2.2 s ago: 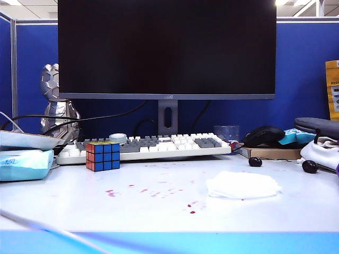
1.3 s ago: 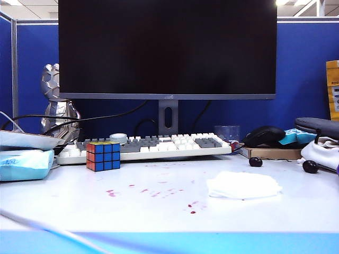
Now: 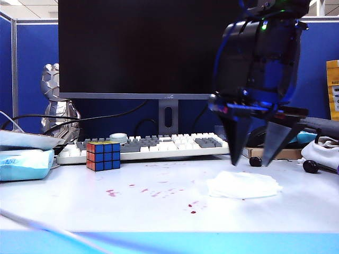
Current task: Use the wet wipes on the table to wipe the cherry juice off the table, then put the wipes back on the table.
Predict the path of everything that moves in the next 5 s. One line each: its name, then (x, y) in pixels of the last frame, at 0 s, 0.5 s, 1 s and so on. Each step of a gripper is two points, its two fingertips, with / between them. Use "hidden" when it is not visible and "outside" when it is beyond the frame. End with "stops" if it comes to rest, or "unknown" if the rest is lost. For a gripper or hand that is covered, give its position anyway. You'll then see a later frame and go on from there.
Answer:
white wet wipe: (244, 185) (244, 186) (212, 196) (200, 200) (193, 191) (150, 186) (132, 182) (139, 183) (161, 174) (164, 168) (158, 162)
robot's right gripper: (231, 161)/(261, 163) (236, 188)/(267, 188) (225, 189)/(227, 189) (198, 214)/(199, 214) (205, 188)/(206, 188) (164, 188)/(165, 188) (146, 180)/(147, 181) (119, 198)/(121, 198) (182, 177)/(183, 177) (142, 187)/(143, 187) (166, 159)/(167, 159)

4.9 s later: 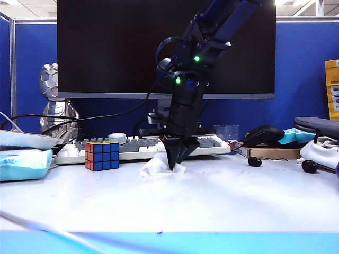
white wet wipe: (163, 166) (146, 152) (170, 156) (157, 157) (159, 157) (144, 157) (147, 156) (137, 158) (144, 159) (185, 158) (144, 166)
robot's right gripper: (170, 168)/(171, 167) (152, 149)/(153, 149) (182, 162)/(183, 162) (154, 164)/(155, 164) (161, 158)/(162, 159) (184, 159)/(184, 159) (148, 157)/(149, 157) (181, 160)/(182, 160) (132, 167)/(133, 167) (209, 164)/(210, 163) (144, 171)/(145, 171)

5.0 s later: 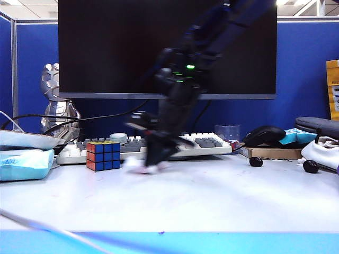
white wet wipe: (145, 166) (101, 170) (110, 163) (85, 157) (86, 183) (68, 187) (95, 182) (88, 177) (79, 181) (79, 173) (107, 170)
robot's right gripper: (144, 171)/(145, 171) (79, 190)/(80, 190) (145, 175)/(146, 175) (88, 164)/(89, 165) (86, 184)/(87, 184) (83, 192)/(85, 192) (124, 190)/(125, 189) (85, 183)/(86, 183) (87, 194)/(88, 194) (100, 171)/(101, 171) (119, 176)/(120, 176)

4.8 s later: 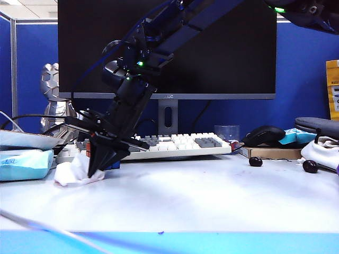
white wet wipe: (79, 171) (138, 169) (193, 167) (234, 165) (220, 165) (215, 165) (219, 133) (219, 69) (227, 92) (233, 148) (249, 166)
robot's right gripper: (89, 175)/(91, 176) (166, 175)/(167, 175) (206, 173)/(207, 173) (249, 170)/(250, 169) (214, 173)/(215, 173) (239, 171)/(240, 171) (226, 149)/(227, 149) (223, 45)/(224, 45) (231, 49)/(232, 49) (237, 129)/(238, 129) (266, 171)/(267, 170)

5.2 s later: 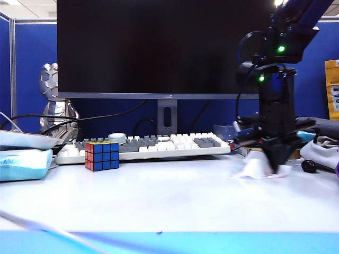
white wet wipe: (262, 166) (217, 171) (273, 166) (273, 163) (292, 163) (261, 168) (227, 177) (210, 190) (261, 191) (209, 199) (272, 187)
dark cherry: (310, 167) (310, 167) (310, 167) (308, 166) (318, 165) stops
robot's right gripper: (273, 171)/(274, 171) (214, 180)/(215, 180) (289, 172)/(290, 171) (281, 164)/(282, 164) (309, 166)/(310, 165) (262, 170)/(263, 170) (227, 183)/(228, 183) (212, 197)/(213, 197) (287, 195)/(288, 194) (208, 206)/(209, 206) (284, 189)/(285, 188)

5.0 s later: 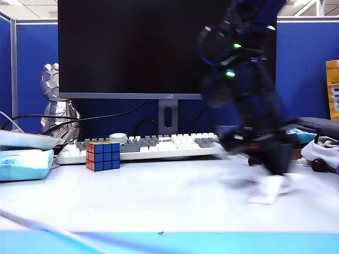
white wet wipe: (272, 187) (254, 199) (272, 201) (304, 199) (226, 207) (230, 185) (284, 182) (251, 154) (227, 30) (256, 61) (308, 147)
robot's right gripper: (283, 189)/(284, 188) (259, 205)/(261, 206) (267, 207)/(268, 207) (324, 204)/(325, 203) (224, 216)/(225, 216) (255, 187)/(256, 187) (306, 183)/(307, 183) (246, 151)/(247, 151) (228, 18)/(229, 18) (261, 4)/(262, 4) (318, 140)/(319, 140)

